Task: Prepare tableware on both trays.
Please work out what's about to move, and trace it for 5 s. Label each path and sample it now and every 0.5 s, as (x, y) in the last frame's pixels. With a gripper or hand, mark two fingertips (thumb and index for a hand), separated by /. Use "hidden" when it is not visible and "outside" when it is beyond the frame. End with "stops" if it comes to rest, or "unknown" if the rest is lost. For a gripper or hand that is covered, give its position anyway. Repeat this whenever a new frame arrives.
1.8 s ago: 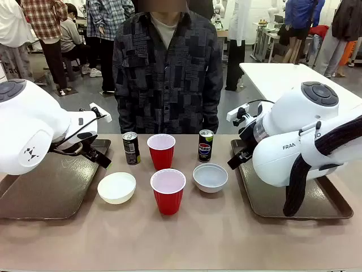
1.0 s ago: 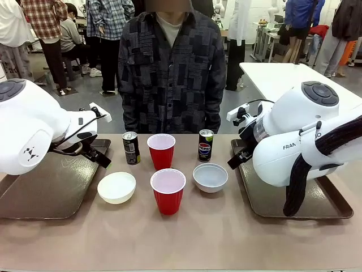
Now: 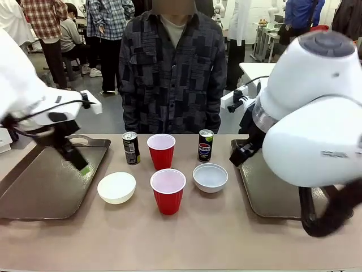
red plastic cup: (162, 152) (162, 152) (162, 152) (162, 152) (162, 152) (162, 152) (162, 152) (162, 152) (162, 152) (162, 152) (158, 134)
hand on the left: outside outside outside outside outside outside outside (141, 115)/(139, 121) (158, 126)/(144, 134) (171, 139)/(147, 149) (167, 123)/(145, 132)
robot's left gripper: (89, 172)/(73, 154) (61, 173)/(44, 152) (67, 149)/(53, 146) (23, 114)/(11, 134) (14, 118)/outside (21, 131)/(4, 150) stops
robot's right gripper: (259, 146)/(236, 163) (268, 150)/(243, 168) (280, 128)/(256, 129) outside/(357, 84) (349, 153)/(335, 130) (328, 163)/(314, 141) (329, 163)/(314, 142) (330, 163)/(315, 142) (328, 160)/(311, 140) (297, 134)/(270, 123) (263, 142)/(235, 139)

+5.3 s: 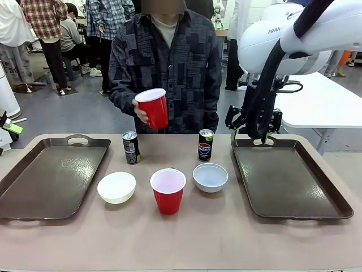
red plastic cup: (153, 109) (89, 112) (71, 139) (61, 156) stops
black Pepsi can: (205, 146) (205, 146) (205, 146) (205, 146) (205, 146) (205, 146) (205, 146) (205, 146) (206, 145) (206, 144) (240, 134)
light blue bowl: (210, 178) (210, 178) (210, 178) (210, 178) (209, 178) (208, 178) (208, 178) (212, 168) (229, 150) (273, 151) (282, 155)
hand on the left: (161, 97)/(140, 107) (106, 101)/(74, 110) (88, 132)/(53, 134) (78, 150)/(41, 148) outside outside outside outside outside outside outside
hand on the right: outside outside outside outside outside outside outside (193, 129)/(201, 132) (198, 132)/(214, 136) (197, 143)/(207, 144) (231, 134)/(243, 132)
robot's right gripper: (262, 142)/(234, 139) (261, 143)/(233, 141) (245, 164)/(219, 165) (236, 167)/(211, 168) (222, 175)/(216, 175) (225, 177)/(216, 177) (223, 178)/(222, 178) (227, 173)/(226, 173) (246, 146)/(245, 146) (290, 152)/(289, 152) (302, 156)/(300, 156)

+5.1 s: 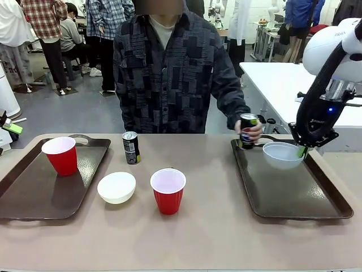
black Pepsi can: (247, 131) (267, 146) (265, 150) stops
black Pepsi can: (131, 148) (131, 148) (131, 148) (131, 148) (131, 148) (131, 148) (131, 148) (131, 148) (131, 148) (131, 148) (136, 121)
light blue bowl: (283, 155) (292, 179) (291, 180) (286, 174) (282, 178) (281, 182) stops
hand on the left: outside outside outside outside outside outside outside (132, 127)/(124, 133) (133, 127)/(125, 134) (142, 144)/(131, 152) (147, 115)/(140, 125)
hand on the right: (238, 132)/(250, 130) (258, 148)/(273, 146) (254, 144)/(270, 145) (253, 122)/(259, 123) outside outside outside outside outside outside outside
robot's left gripper: (21, 133)/(4, 151) (21, 133)/(4, 151) (21, 133)/(4, 151) (21, 132)/(4, 151) (21, 133)/(4, 151) (21, 133)/(4, 151) (21, 133)/(4, 151) (21, 133)/(4, 151) (21, 133)/(4, 151) (21, 133)/(4, 151) (37, 125)/(15, 139)
robot's right gripper: (302, 158)/(301, 158) (314, 179)/(313, 179) (314, 184)/(312, 184) (305, 173)/(303, 173) (300, 180)/(299, 180) (301, 187)/(292, 185) (308, 177)/(288, 173) (327, 164)/(294, 160) (331, 161)/(296, 158) (331, 162)/(296, 159) (324, 154)/(298, 139)

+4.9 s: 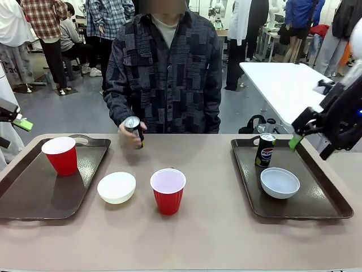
red plastic cup: (61, 156) (61, 156) (61, 156) (61, 156) (61, 156) (59, 156) (55, 156) (48, 156) stops
black Pepsi can: (134, 133) (144, 77) (158, 33) (158, 48) (138, 94) (109, 128) (83, 153) (79, 155) (79, 155) (79, 155) hidden
hand on the left: (146, 128)/(136, 137) (150, 63)/(157, 79) (150, 24)/(172, 31) (150, 41)/(170, 44) (143, 83)/(144, 92) (119, 119)/(108, 124) (92, 149)/(71, 143) (93, 151)/(73, 140) (126, 133)/(119, 133) outside outside
robot's left gripper: (31, 128)/(11, 144) (68, 138)/(39, 140) (100, 158)/(69, 154) (100, 157)/(70, 153) (124, 166)/(95, 160) (114, 171)/(85, 164) (86, 176)/(55, 168) (87, 178)/(55, 169) (93, 175)/(63, 171) (105, 186)/(77, 184) (112, 184)/(87, 182)
robot's right gripper: (322, 158)/(293, 146) outside/(350, 121) outside outside stops

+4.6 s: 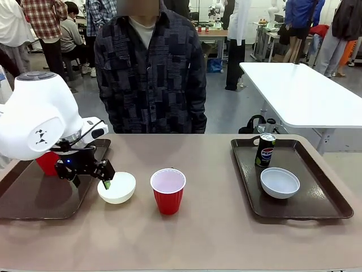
red plastic cup: (168, 191) (168, 191) (168, 191) (168, 191) (168, 191) (168, 191) (181, 169) (222, 148) (247, 147) (253, 153) (253, 153)
black Pepsi can: (265, 150) (265, 150) (265, 150) (265, 150) (265, 150) (265, 150) (265, 150) (265, 150) (268, 150) (273, 148) (273, 148)
white bowl: (117, 188) (117, 188) (117, 188) (107, 180) (91, 168) (73, 158) (58, 161) (55, 164) (54, 171) (52, 184) (53, 186)
hand on the right: outside outside (196, 134)/(203, 137) (187, 145)/(199, 151) (174, 163)/(192, 175) (163, 178)/(186, 195) (175, 157)/(196, 170) (211, 138)/(234, 147) (232, 140)/(257, 144) (238, 149)/(262, 145) (242, 129)/(251, 131)
robot's left gripper: (107, 187)/(79, 185) (112, 185)/(89, 183) (109, 189)/(99, 188) (106, 187)/(104, 187) (92, 170)/(91, 170) (57, 155)/(55, 155) (37, 160)/(36, 160) (39, 161)/(37, 161) (38, 171)/(36, 171) (35, 181)/(34, 181) (46, 182)/(29, 182)

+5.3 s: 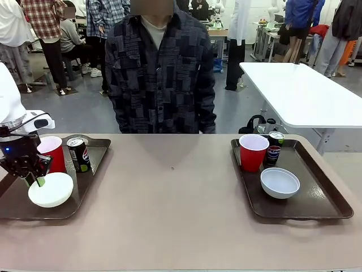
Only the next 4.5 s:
robot's left gripper: (42, 183)/(33, 183) (47, 182)/(22, 180) (48, 169)/(16, 166) (40, 151)/(6, 149) (42, 155)/(8, 153) (43, 156)/(10, 155) (15, 111)/(2, 135) outside outside outside

